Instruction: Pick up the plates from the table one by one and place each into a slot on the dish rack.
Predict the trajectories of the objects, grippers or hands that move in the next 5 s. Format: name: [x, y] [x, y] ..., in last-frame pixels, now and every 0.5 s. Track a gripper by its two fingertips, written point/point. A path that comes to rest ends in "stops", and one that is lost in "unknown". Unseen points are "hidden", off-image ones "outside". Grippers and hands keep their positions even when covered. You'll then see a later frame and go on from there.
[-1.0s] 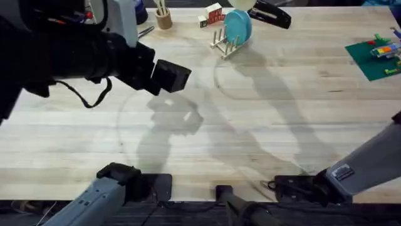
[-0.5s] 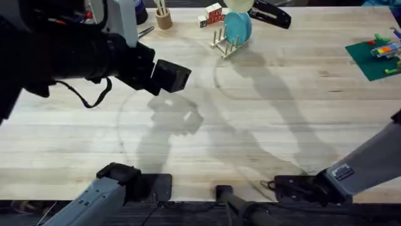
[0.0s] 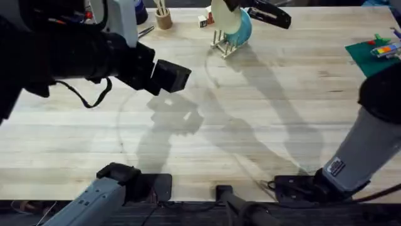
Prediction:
cream plate: [226, 15] [227, 21] [224, 28] [224, 31] [224, 19] [224, 2] [226, 1] [227, 1] [229, 2] [228, 6] [224, 12]
robot's right gripper: [233, 5]/[233, 5] [234, 13]/[234, 13] [230, 24]/[230, 24] [230, 24]/[230, 24] [231, 8]/[231, 8] outside outside outside outside outside [231, 1]/[231, 1]

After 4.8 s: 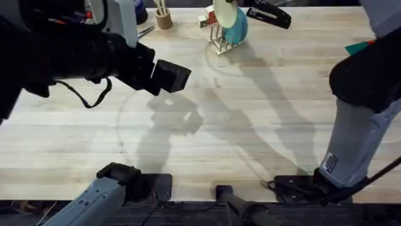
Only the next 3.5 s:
cream plate: [225, 9] [223, 15] [223, 16] [221, 24] [221, 30] stops
robot's right gripper: outside [230, 7]/[230, 7] [229, 7]/[229, 7] [227, 17]/[227, 17] [227, 17]/[227, 17] [225, 18]/[228, 16] [226, 20]/[229, 18] outside

